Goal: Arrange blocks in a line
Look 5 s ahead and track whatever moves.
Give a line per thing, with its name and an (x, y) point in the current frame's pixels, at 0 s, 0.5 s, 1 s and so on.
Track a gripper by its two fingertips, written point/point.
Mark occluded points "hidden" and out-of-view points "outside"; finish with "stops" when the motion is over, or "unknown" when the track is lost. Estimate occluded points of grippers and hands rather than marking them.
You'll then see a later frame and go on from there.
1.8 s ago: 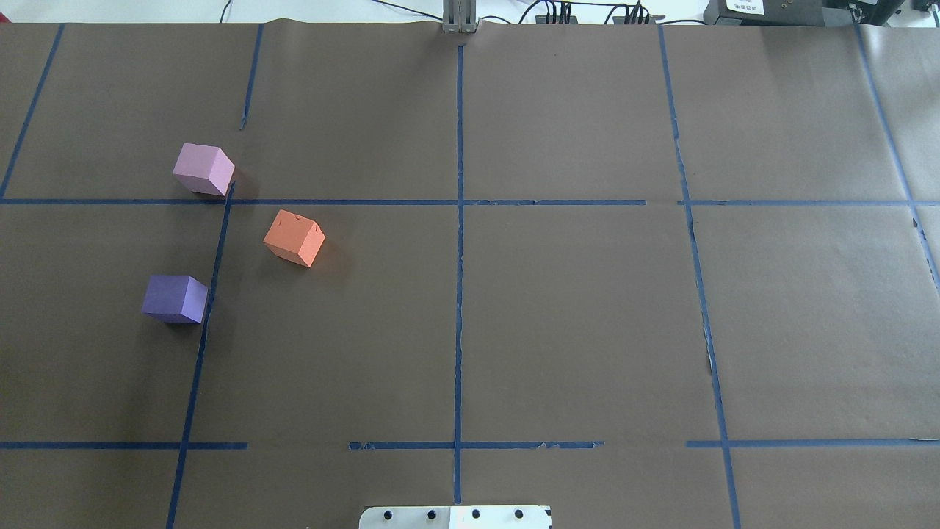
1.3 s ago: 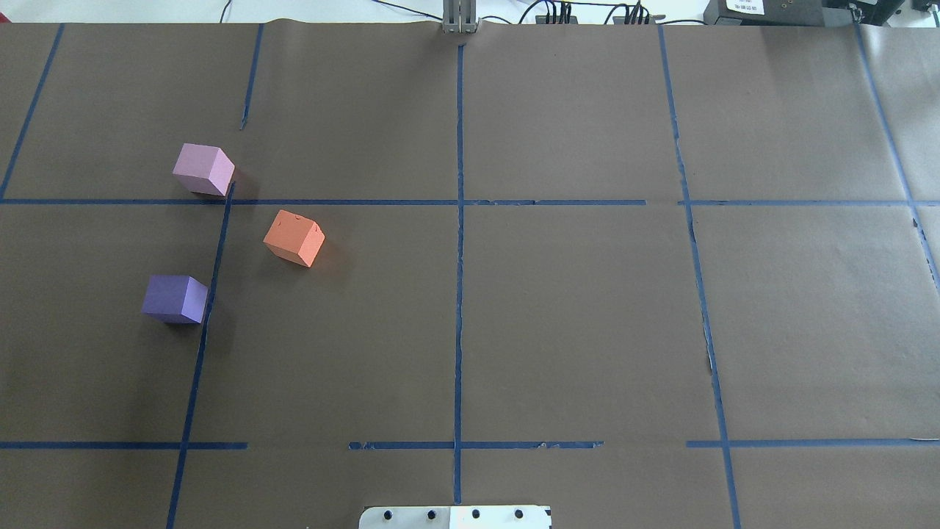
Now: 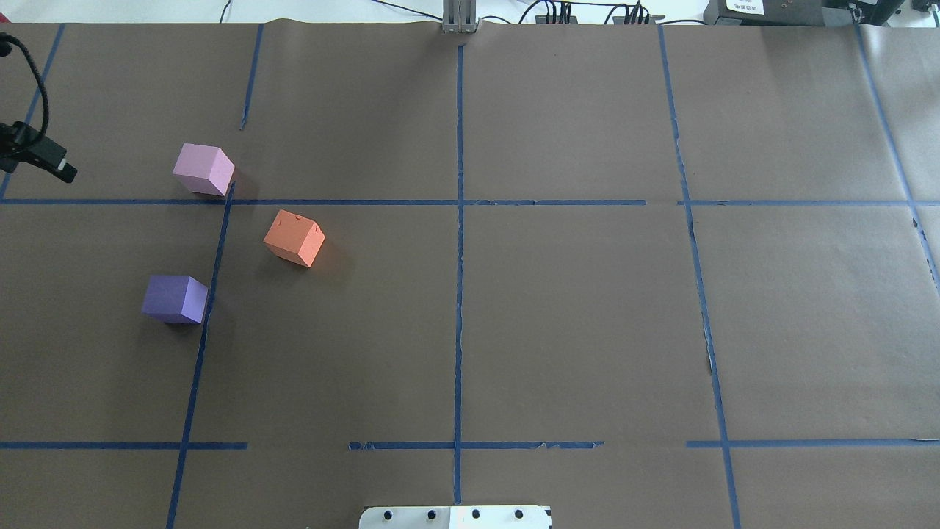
orange block: (294, 238) (294, 238) (294, 238) (294, 238) (294, 238) (294, 238) (285, 226) (273, 208) (261, 190) (206, 187) (159, 202)
robot's left gripper: (15, 167)/(69, 177) (141, 168)/(195, 181) (230, 205)/(280, 221) (257, 223)/(306, 240) (261, 227)/(309, 244) (262, 230)/(309, 247) (268, 231)/(315, 247) (276, 241)/(319, 256) (271, 217)/(301, 227) (181, 176)/(215, 186) (139, 209)/(173, 216)

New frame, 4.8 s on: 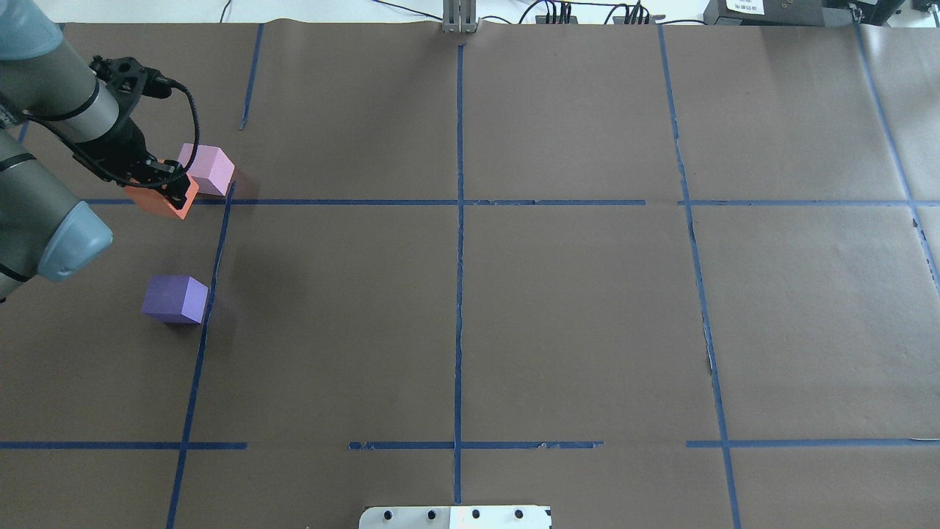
orange block: (162, 191) (159, 212) (168, 218) (180, 226) (187, 226) stops
robot's left gripper: (147, 195)/(181, 203) (144, 218)/(176, 224) (153, 223)/(185, 229) (165, 234)/(196, 238) (172, 236)/(203, 239) (176, 235)/(207, 238) (176, 236)/(207, 239) (175, 236)/(206, 239) (174, 236)/(208, 240) (163, 229)/(213, 234) (129, 182)/(182, 184)

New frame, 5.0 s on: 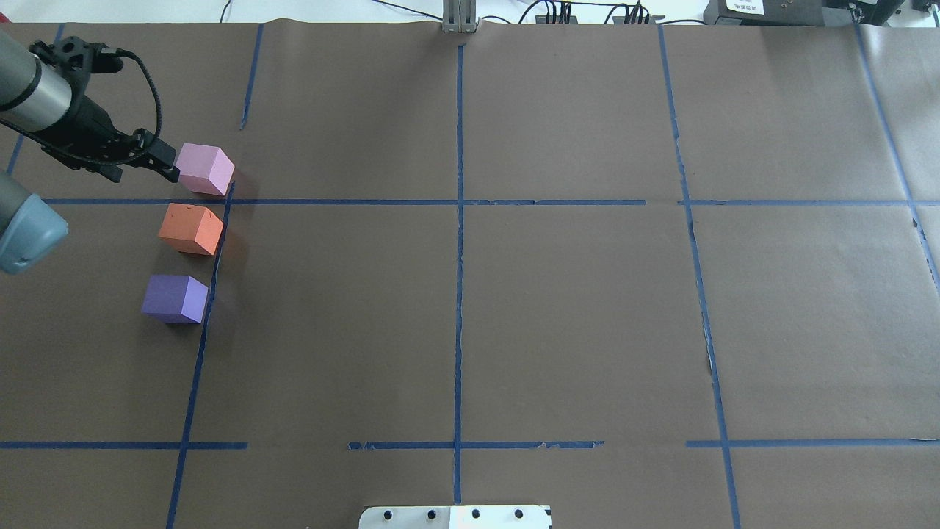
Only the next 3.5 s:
robot's left gripper: (123, 179)/(177, 180) (38, 152)/(99, 146) outside outside outside outside outside outside

